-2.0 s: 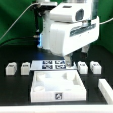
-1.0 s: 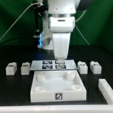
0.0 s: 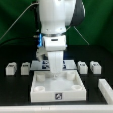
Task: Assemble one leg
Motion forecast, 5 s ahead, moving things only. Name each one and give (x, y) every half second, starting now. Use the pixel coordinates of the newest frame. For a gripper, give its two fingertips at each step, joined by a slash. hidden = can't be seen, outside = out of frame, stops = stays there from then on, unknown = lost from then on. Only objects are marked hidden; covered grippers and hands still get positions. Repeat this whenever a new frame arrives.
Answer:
white square tabletop: (58, 86) (57, 86) (59, 87) (69, 92) (73, 93) (77, 94) stops
gripper: (56, 77)/(55, 73) (56, 75)/(55, 75) (56, 75)/(56, 75) (67, 81)/(67, 80) (75, 83)/(75, 82) (75, 83)/(74, 81) (75, 86)/(73, 79) (75, 87)/(72, 79) (76, 77)/(77, 70) (89, 64)/(101, 59) (92, 63)/(109, 61)

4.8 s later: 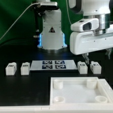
white table leg with tags: (96, 67) (96, 67) (96, 67) (96, 67) (96, 67) (96, 67) (97, 67) (97, 67) (97, 59) (95, 48) (101, 47)
gripper: (91, 63)/(106, 60) (92, 64)/(109, 62) (92, 60)/(108, 59) (91, 62)/(107, 61) (92, 65)/(107, 65) (92, 67)/(105, 67) (95, 67)/(102, 67) (95, 67)/(102, 67) (93, 57)/(101, 56) (91, 42)/(99, 41) (92, 39)/(101, 37)

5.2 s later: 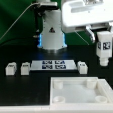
white table leg with tags: (104, 47) (100, 57) (98, 63) (101, 74) (102, 83) (102, 87) (102, 87) (100, 86) stops
gripper: (97, 42)/(108, 40) (94, 53)/(104, 52) (91, 56)/(103, 55) (96, 69)/(107, 68) (97, 75)/(107, 74) (97, 80)/(107, 79) (96, 81)/(108, 79) (90, 82)/(112, 79) (90, 82)/(112, 79) (92, 78)/outside (93, 77)/outside

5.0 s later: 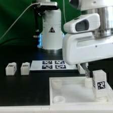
white table leg with tags: (100, 86) (100, 86) (100, 86) (102, 86) (102, 87) (103, 87) (103, 87) (103, 87) (102, 87) (101, 87) (102, 88)
gripper: (93, 77)/outside (90, 83)/outside (97, 82)/(107, 80) (97, 81)/(109, 82) (99, 81)/(106, 85) (100, 81)/(107, 86) (97, 78)/outside (93, 85)/outside (96, 85)/outside (96, 84)/(107, 85) (98, 82)/(104, 87)

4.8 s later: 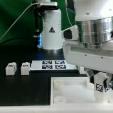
white table leg with tags: (101, 88) (102, 88) (103, 88) (103, 88) (103, 88) (102, 89) stops
gripper: (97, 82)/(105, 86) (101, 81)/(104, 87) (95, 81)/(112, 88) (92, 84)/outside (96, 85)/outside (98, 84)/(109, 86) (102, 83)/(106, 88) (98, 82)/(112, 89) (92, 85)/outside (95, 85)/outside (97, 84)/(108, 87)

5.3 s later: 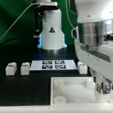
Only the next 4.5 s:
gripper: (100, 83)/(105, 88) (102, 83)/(105, 89) (96, 83)/outside (90, 86)/outside (93, 87)/(110, 86) (97, 85)/(108, 87) (99, 84)/(103, 90) (98, 83)/(108, 93) (94, 85)/outside (89, 89)/outside

